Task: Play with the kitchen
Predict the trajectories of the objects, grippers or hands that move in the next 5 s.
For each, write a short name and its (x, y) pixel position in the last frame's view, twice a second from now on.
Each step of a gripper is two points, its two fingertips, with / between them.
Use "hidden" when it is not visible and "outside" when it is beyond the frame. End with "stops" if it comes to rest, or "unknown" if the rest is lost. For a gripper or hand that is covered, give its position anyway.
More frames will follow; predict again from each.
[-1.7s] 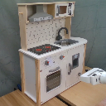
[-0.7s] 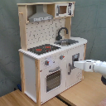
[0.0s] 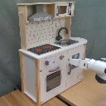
gripper: (70, 59)/(76, 60) (68, 60)/(74, 61) (67, 61)/(73, 63) (68, 60)/(73, 63) (67, 59)/(72, 62) (66, 57)/(70, 61) (65, 57)/(69, 61) (65, 56)/(68, 61) (62, 55)/(65, 60) (60, 56)/(63, 61) (61, 58)/(61, 58)

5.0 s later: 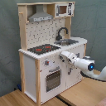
gripper: (61, 58)/(61, 58) (61, 57)/(61, 57) (61, 57)/(61, 57) (61, 57)/(61, 57) (61, 57)/(61, 57) (61, 57)/(61, 57) (61, 57)/(61, 57) (61, 57)/(61, 57) (61, 57)/(62, 57) (59, 59)/(65, 56) (59, 59)/(66, 57)

